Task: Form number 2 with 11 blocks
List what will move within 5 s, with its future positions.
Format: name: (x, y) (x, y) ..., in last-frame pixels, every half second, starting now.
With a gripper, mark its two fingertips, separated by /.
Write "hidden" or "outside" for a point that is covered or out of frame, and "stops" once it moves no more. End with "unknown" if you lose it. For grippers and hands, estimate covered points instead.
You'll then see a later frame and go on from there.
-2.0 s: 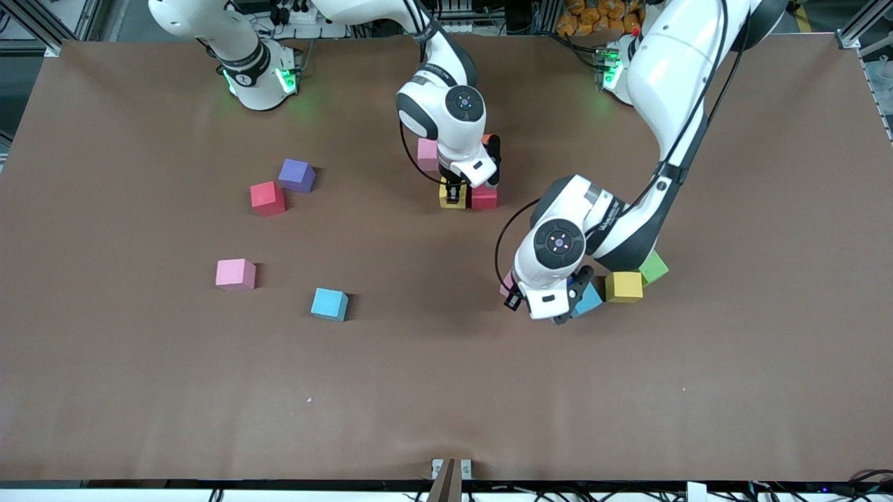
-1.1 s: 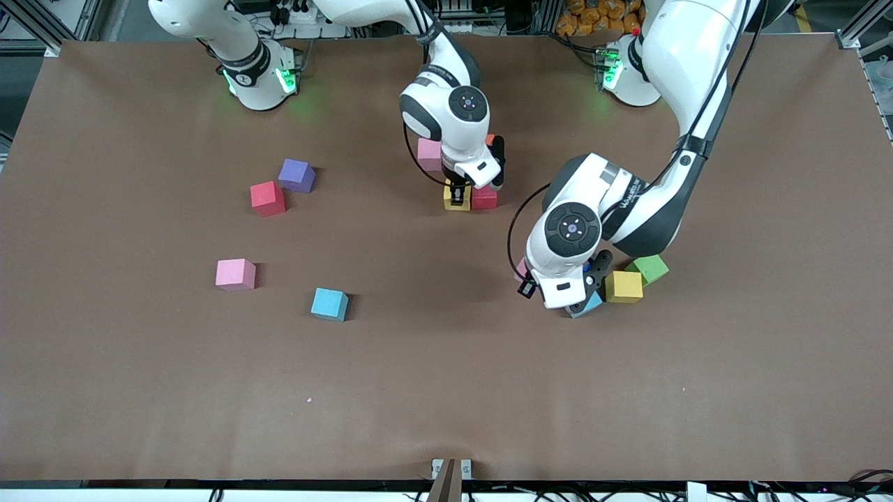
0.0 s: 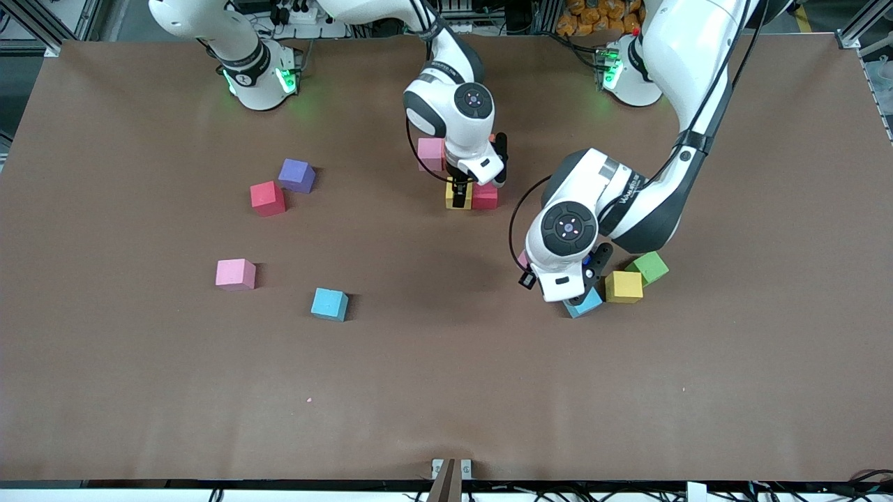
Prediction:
pink block: (532, 261) (524, 249) (504, 236) (449, 216) (420, 198) (418, 189) (421, 192) (423, 194) (426, 194) stops
robot's left gripper: (531, 272)/(543, 251) (523, 261)/(536, 240) (504, 250)/(515, 228) (449, 228)/(455, 205) (415, 200)/(415, 178) (418, 195)/(416, 174) (422, 200)/(422, 181) (422, 202)/(423, 183) (427, 202)/(428, 183) stops
robot's right gripper: (457, 203)/(458, 172) (451, 199)/(455, 166) (389, 254)/(405, 221) (343, 303)/(361, 268) (314, 335)/(328, 299) (324, 329)/(333, 293) stops

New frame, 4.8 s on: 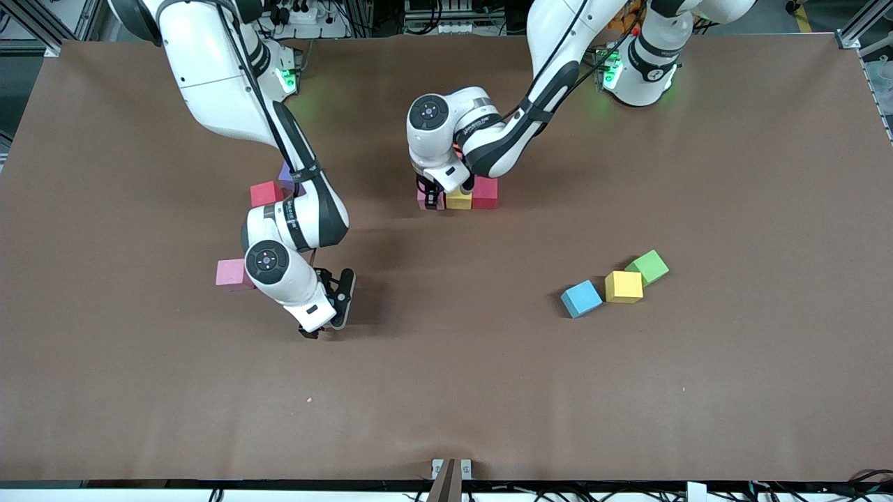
robot's left gripper: (432, 204)/(433, 185) (432, 204)/(433, 185) (433, 205)/(434, 186) (433, 208)/(434, 182) (432, 212)/(434, 179) (451, 227)/(453, 192) (501, 268)/(509, 229) (533, 290)/(556, 257) (570, 309)/(597, 281) (568, 319)/(596, 293) (567, 317)/(595, 293)
robot's right gripper: (319, 328)/(328, 293) (324, 323)/(330, 298) (330, 322)/(337, 300) (349, 312)/(360, 291) (349, 303)/(365, 285) (360, 292)/(380, 278) (392, 264)/(414, 255) (414, 227)/(435, 221) (413, 222)/(435, 218) (418, 224)/(440, 222) (423, 224)/(444, 222)

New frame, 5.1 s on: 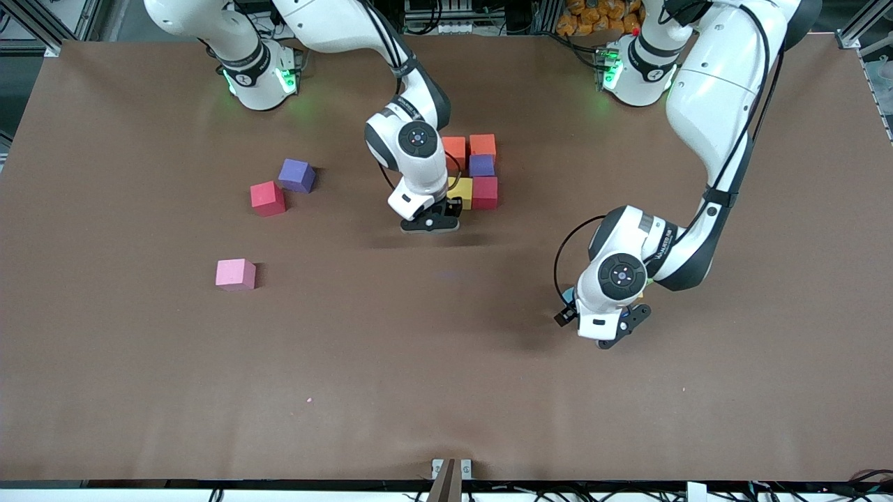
light blue block: (582, 298) (580, 298) (578, 298) (578, 298) (578, 298) (573, 297) (546, 291) hidden hidden hidden hidden
robot's left gripper: (566, 316)/(595, 292) (566, 314)/(594, 293) (568, 311)/(590, 296) (570, 314)/(594, 298) (571, 315)/(596, 298) (573, 313)/(591, 301) (537, 300)/(557, 290) (470, 271)/(492, 266) (443, 260)/(464, 258) (433, 255)/(454, 254) (427, 249)/(448, 248)
robot's right gripper: (424, 222)/(446, 221) (426, 221)/(447, 218) (423, 221)/(443, 218) (413, 219)/(448, 216) (392, 225)/(430, 223) (339, 247)/(377, 242) (292, 258)/(329, 249) (251, 266)/(289, 255) (224, 283)/(261, 270) (216, 281)/(252, 267) (196, 275)/(232, 266)

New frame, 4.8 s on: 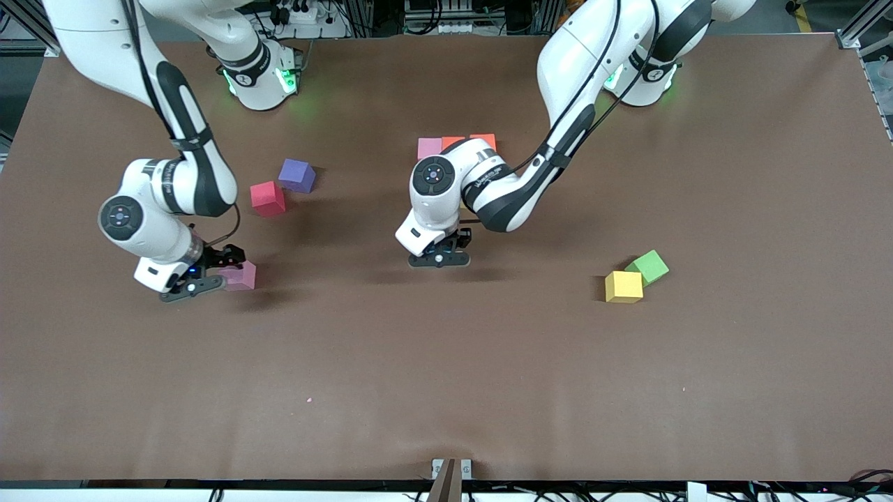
robot's left gripper: (428, 251)/(450, 250) (426, 247)/(446, 246) (423, 244)/(444, 244) (418, 243)/(449, 242) (410, 242)/(448, 240) (477, 256)/(520, 248) (556, 268)/(600, 268) (594, 287)/(636, 294) (610, 298)/(651, 307) (619, 300)/(658, 310) (610, 298)/(648, 303)
robot's right gripper: (202, 277)/(238, 266) (201, 270)/(237, 263) (200, 271)/(235, 264) (211, 277)/(245, 272) (212, 274)/(245, 270) (210, 275)/(243, 271) (211, 279)/(245, 276) (221, 278)/(255, 276) (225, 278)/(254, 275) (235, 280)/(256, 272) (287, 284)/(303, 266)

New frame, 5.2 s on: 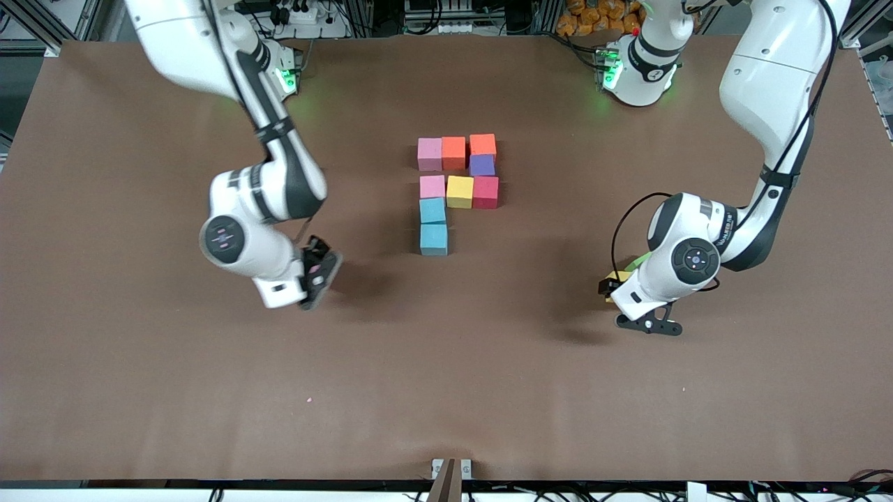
pink block: hidden hidden (441, 228) (452, 220) (456, 225) (461, 227) (461, 226) (462, 228) (463, 230) (463, 236) (462, 239)
robot's right gripper: (313, 285)/(325, 263) (398, 264)/(403, 240) (448, 240)/(447, 216) (455, 230)/(453, 207) (461, 235)/(460, 212) (467, 238)/(467, 215) (467, 236)/(467, 213) (468, 235)/(468, 212) (469, 241)/(469, 218) (468, 246)/(468, 224) (467, 250)/(468, 227)

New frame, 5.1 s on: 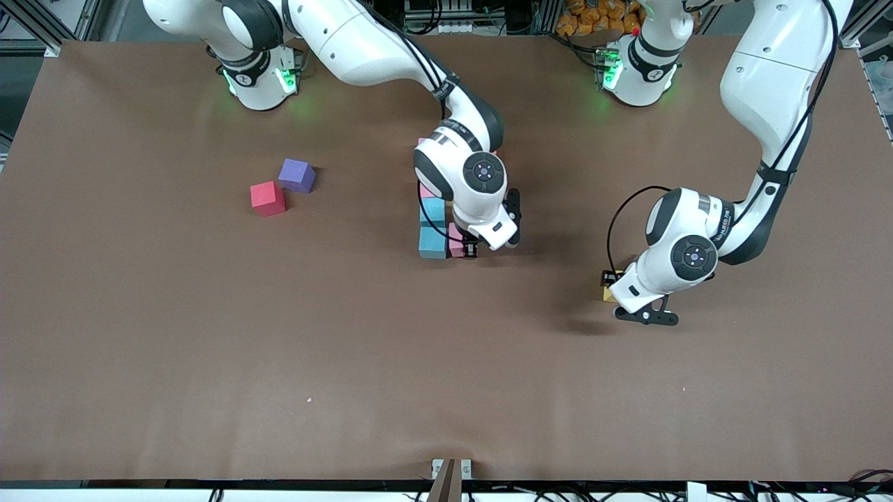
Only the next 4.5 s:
yellow block: (619, 286) (612, 286) (606, 286) (603, 286) (603, 286) (603, 285) (605, 282) (601, 277) (574, 260) (526, 236)
robot's left gripper: (610, 286)/(633, 289) (603, 287)/(627, 288) (594, 286)/(618, 285) (592, 286)/(615, 285) (592, 286)/(615, 285) (592, 286)/(616, 285) (592, 286)/(616, 284) (594, 278)/(617, 275) (564, 263)/(587, 255) (517, 242)/(535, 225)
robot's right gripper: (467, 251)/(468, 229) (465, 255)/(466, 233) (465, 256)/(466, 233) (464, 256)/(466, 234) (463, 256)/(465, 234) (465, 257)/(470, 224) (472, 250)/(476, 216) (468, 249)/(472, 214) (422, 289)/(432, 251) (337, 330)/(361, 292)

